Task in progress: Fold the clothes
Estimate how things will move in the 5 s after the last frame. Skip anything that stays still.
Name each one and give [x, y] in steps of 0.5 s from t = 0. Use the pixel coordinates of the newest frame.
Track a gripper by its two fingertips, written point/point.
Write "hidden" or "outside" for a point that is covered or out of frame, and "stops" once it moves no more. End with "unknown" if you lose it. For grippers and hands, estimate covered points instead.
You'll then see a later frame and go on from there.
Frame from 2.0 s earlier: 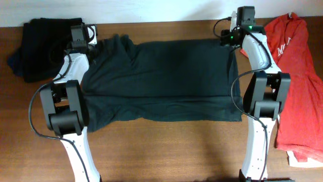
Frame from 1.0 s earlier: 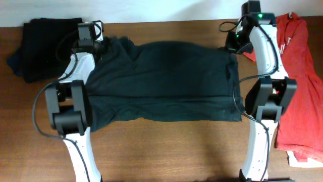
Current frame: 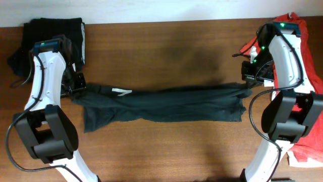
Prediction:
dark green T-shirt with white lettering: [160, 105] [164, 104] [160, 106] [146, 109] [143, 110] [144, 109] [146, 108] [148, 108] [147, 109] stops
robot's left gripper: [76, 99]/[76, 99] [95, 94]/[96, 93] [106, 113]/[106, 113] [62, 114]/[62, 114] [53, 108]/[73, 92] [55, 108]/[76, 93] [68, 98]/[89, 85] stops
robot's right gripper: [247, 88]/[247, 88] [244, 83]/[262, 88] [230, 97]/[231, 97] [232, 82]/[235, 83] [218, 94]/[234, 101] [231, 90]/[231, 91] [189, 88]/[189, 88] [163, 102]/[177, 100] [167, 92]/[179, 91] [176, 91]/[188, 89] [173, 99]/[192, 94]

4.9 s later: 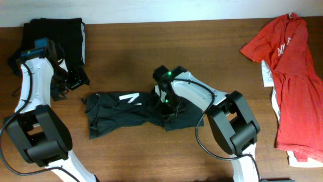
dark green T-shirt with white lettering: [144, 111] [148, 109] [179, 95] [187, 92] [156, 91] stops
robot's left gripper: [68, 97]/[89, 85] [68, 99]/[89, 86] [91, 93]/[110, 83] [142, 88]/[145, 87] [111, 77]/[111, 77] [162, 84]/[173, 86] [119, 52]/[145, 50] [93, 89]/[116, 83] [105, 85]/[129, 82] [91, 78]/[116, 74] [91, 79]/[116, 75]
robot's right gripper: [164, 123]/[170, 120] [195, 107]/[196, 107] [229, 83]/[249, 92] [232, 77]/[255, 84] [211, 78]/[234, 79] [210, 77]/[233, 79] [208, 73]/[231, 74] [153, 74]/[168, 70] [189, 72]/[212, 69] [145, 100]/[166, 91] [180, 94]/[180, 94]

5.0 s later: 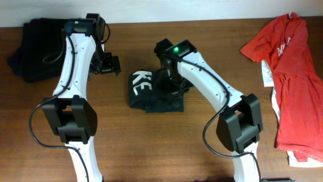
dark green T-shirt with white lettering: [157, 91] [164, 95] [166, 95] [177, 98] [175, 99] [185, 102] [184, 102] [184, 102] [186, 96] [171, 87] [165, 82]
robot's left gripper: [91, 79]/[116, 75] [91, 80]/[116, 76] [93, 79]/[118, 75] [118, 74]/[134, 73] [162, 102]/[162, 102] [131, 86]/[131, 85] [168, 76]/[168, 76] [127, 76]/[127, 76] [175, 82]/[175, 82] [142, 70]/[144, 70] [151, 99]/[151, 99]
robot's right gripper: [180, 94]/[180, 94] [193, 98]/[217, 95] [186, 101]/[193, 100] [211, 92]/[224, 92] [191, 95]/[191, 95] [213, 81]/[214, 81] [198, 111]/[198, 111] [199, 112]/[199, 112] [203, 102]/[203, 102] [215, 101]/[215, 101] [177, 71]/[177, 71]

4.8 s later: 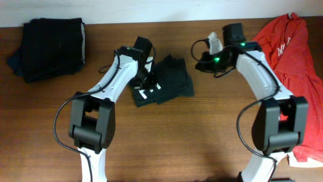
dark green T-shirt with white lettering: [163, 82] [169, 82] [176, 83] [170, 78] [113, 52] [65, 33] [59, 39] [56, 43] stops
robot's left gripper: [151, 90]/[151, 90] [133, 113]/[133, 113] [135, 81]/[154, 76] [152, 82]/[153, 82] [73, 26]/[74, 26] [38, 27]/[39, 27] [4, 53]/[28, 43] [58, 48]/[65, 46] [22, 34]/[40, 28] [10, 32]/[38, 23] [105, 74]/[132, 77]
robot's right gripper: [195, 67]/[195, 67] [185, 81]/[185, 81] [218, 64]/[241, 70] [235, 68]/[258, 77] stops

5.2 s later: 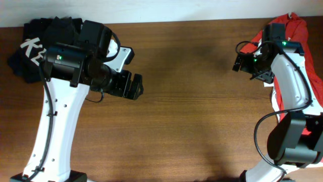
robot's left gripper: [115, 86]/[142, 92] [115, 78]/[139, 88] [85, 104]/[114, 111] [84, 113]/[112, 117] stops
robot's right gripper: [235, 68]/[258, 77] [235, 68]/[258, 77] [235, 69]/[258, 77] [235, 69]/[258, 77] [235, 69]/[258, 77] [243, 67]/[267, 76] [232, 105]/[256, 108] [230, 110]/[255, 110] [228, 109]/[254, 107] [223, 113]/[249, 108] [222, 113]/[248, 107]

